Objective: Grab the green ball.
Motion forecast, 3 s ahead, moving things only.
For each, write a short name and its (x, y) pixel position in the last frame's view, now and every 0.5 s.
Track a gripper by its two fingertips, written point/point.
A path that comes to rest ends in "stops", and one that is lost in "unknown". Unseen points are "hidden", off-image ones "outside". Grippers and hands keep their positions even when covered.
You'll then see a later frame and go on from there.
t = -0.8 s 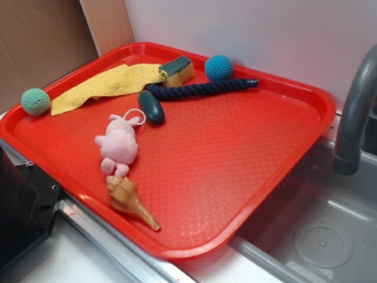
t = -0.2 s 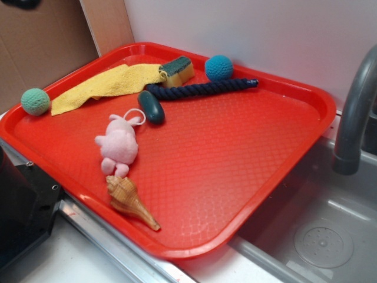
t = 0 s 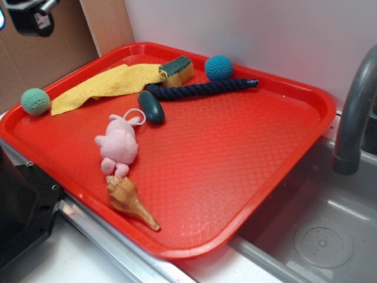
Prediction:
green crocheted ball: (35, 101) (35, 101) (35, 101) (39, 101) (36, 103) (34, 53) (32, 3)
robot's right gripper: outside/(38, 36) outside/(42, 64) (9, 90)/(52, 85) (16, 104)/(58, 101) (24, 106)/(53, 105) (28, 71)/(51, 74) (37, 8)/(53, 5)

